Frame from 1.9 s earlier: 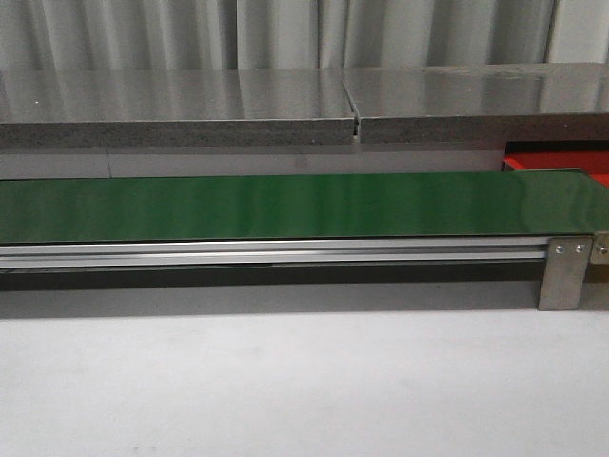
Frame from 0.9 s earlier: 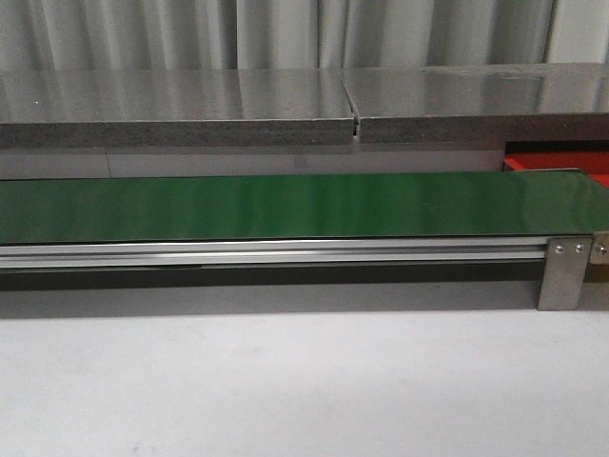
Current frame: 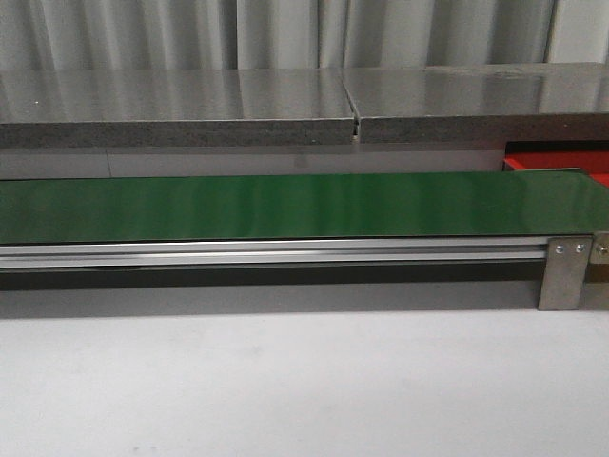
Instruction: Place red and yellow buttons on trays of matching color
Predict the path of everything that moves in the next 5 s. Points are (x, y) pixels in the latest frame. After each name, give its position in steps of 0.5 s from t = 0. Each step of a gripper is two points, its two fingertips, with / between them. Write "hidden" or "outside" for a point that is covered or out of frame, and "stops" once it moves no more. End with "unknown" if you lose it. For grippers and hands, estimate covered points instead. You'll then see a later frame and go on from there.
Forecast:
red push button: hidden hidden hidden hidden hidden hidden (14, 186) (45, 184) (80, 183) (112, 182) (143, 182)

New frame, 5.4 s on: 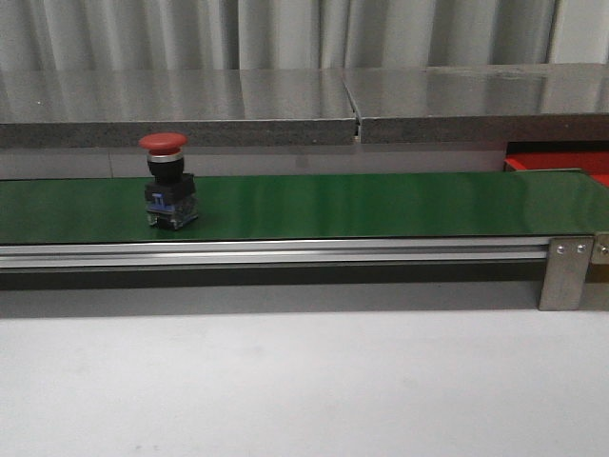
red push button: (168, 182) (201, 181) (235, 180) (268, 180) (301, 179) (334, 179) (367, 178) (400, 178) (432, 177) (463, 149) hidden
yellow push button: hidden hidden hidden hidden hidden (0, 192) (17, 187) (37, 184) (69, 183) (104, 182) (133, 181)
robot's right gripper: outside outside outside outside outside outside outside (468, 97)/(528, 86) (408, 149)/(460, 141) (442, 133)/(474, 128) outside

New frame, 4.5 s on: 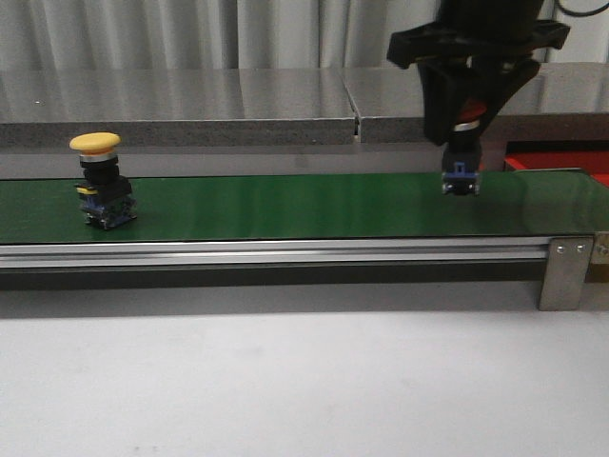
red push button: (463, 149) hidden hidden (606, 174) (596, 174) stops
yellow push button: (104, 182) (133, 181) (168, 180) (199, 180) (229, 179) (262, 179) (295, 179) (329, 178) (360, 177) (392, 176) (413, 172)
robot's right gripper: (442, 133)/(474, 128) outside outside (598, 157)/outside (581, 158)/outside outside outside (541, 63)/(605, 68) (441, 117)/(491, 113) (390, 144)/(438, 138) (396, 145)/(423, 142)

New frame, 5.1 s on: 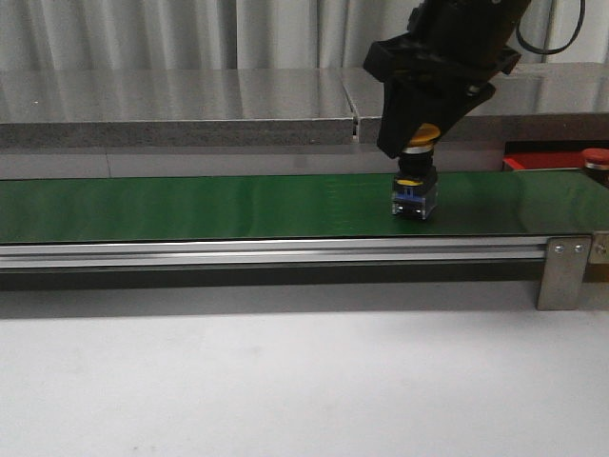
yellow push button: (417, 171) (521, 122) hidden hidden hidden hidden hidden hidden hidden hidden hidden
robot's right gripper: (396, 142)/(423, 138) (505, 87)/(538, 89) outside outside outside outside outside outside outside outside outside

